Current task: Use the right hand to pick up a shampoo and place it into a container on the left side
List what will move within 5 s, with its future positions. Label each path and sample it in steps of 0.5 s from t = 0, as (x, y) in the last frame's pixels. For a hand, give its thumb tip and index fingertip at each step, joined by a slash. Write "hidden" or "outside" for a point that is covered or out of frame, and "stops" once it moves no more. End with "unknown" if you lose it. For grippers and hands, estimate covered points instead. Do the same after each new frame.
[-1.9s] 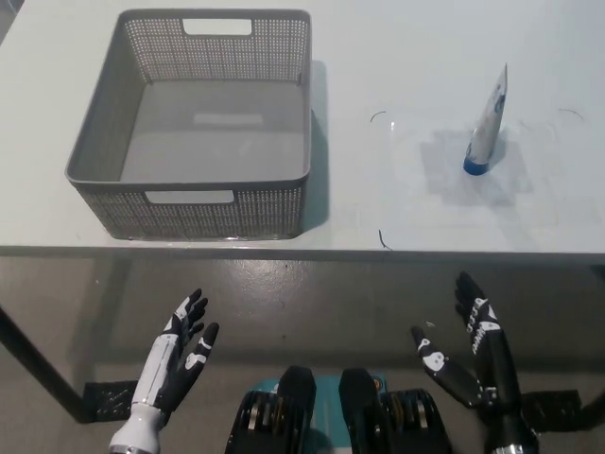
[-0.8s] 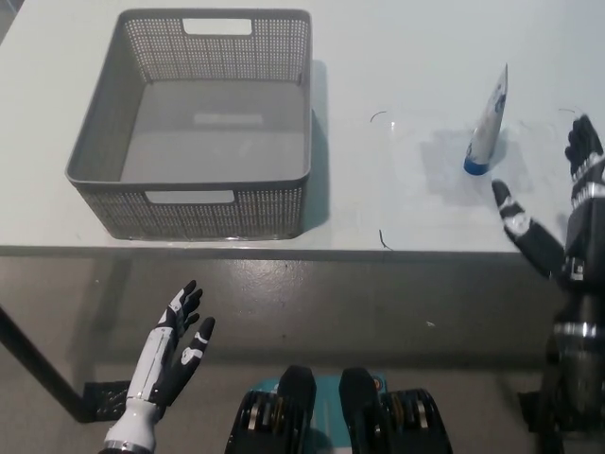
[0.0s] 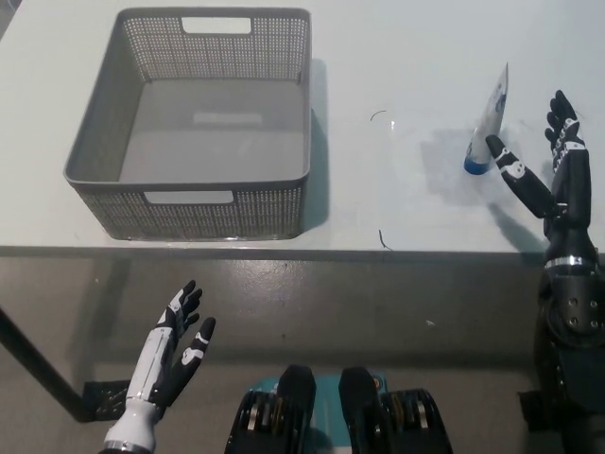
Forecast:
white shampoo tube with blue cap: (486, 130) (486, 130) (486, 130) (486, 130) (486, 130) (486, 130) (490, 128) (488, 128) (489, 127) (501, 124) (502, 116)
left robot hand: (213, 319)/(194, 281) (214, 318)/(196, 280) (214, 317)/(196, 278) (214, 316)/(196, 277) (214, 316)/(196, 277) (214, 316)/(196, 277) (215, 317)/(197, 278) (217, 318)/(199, 278) (217, 318)/(199, 278) (217, 317)/(199, 276) (209, 302)/(193, 263)
right robot hand: (490, 137)/(559, 91) (483, 124)/(542, 88) (484, 123)/(542, 88) (485, 122)/(543, 88) (485, 122)/(544, 88) (485, 122)/(544, 88) (483, 114)/(527, 84) (480, 110)/(513, 83) (472, 108)/(506, 89) (483, 120)/(494, 105) (477, 124)/(475, 111)

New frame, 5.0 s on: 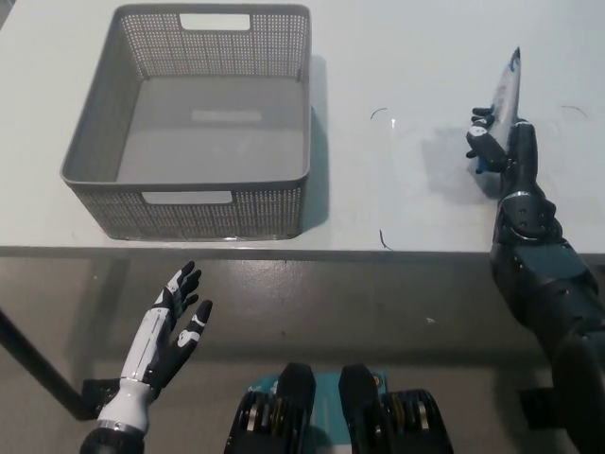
white shampoo tube with blue cap: (502, 116) (483, 57) (403, 13) (283, 24) (235, 50) (252, 117) (244, 148) (241, 151) stops
left robot hand: (209, 302)/(193, 263) (211, 303)/(194, 263) (214, 306)/(195, 265) (218, 303)/(201, 261) (223, 303)/(208, 262) (230, 307)/(215, 264) (234, 308)/(220, 264) (233, 305)/(221, 264) (230, 305)/(221, 266) (223, 308)/(214, 269) (217, 320)/(207, 281)
right robot hand: (477, 124)/(475, 111) (447, 82)/(458, 42) (365, 19)/(382, 7) (256, 14)/(253, 0) (213, 58)/(199, 39) (190, 62)/(216, 23) (185, 59)/(227, 6) (242, 0)/(317, 0) (381, 97)/(450, 10) (446, 293)/(497, 231) (431, 325)/(479, 272)

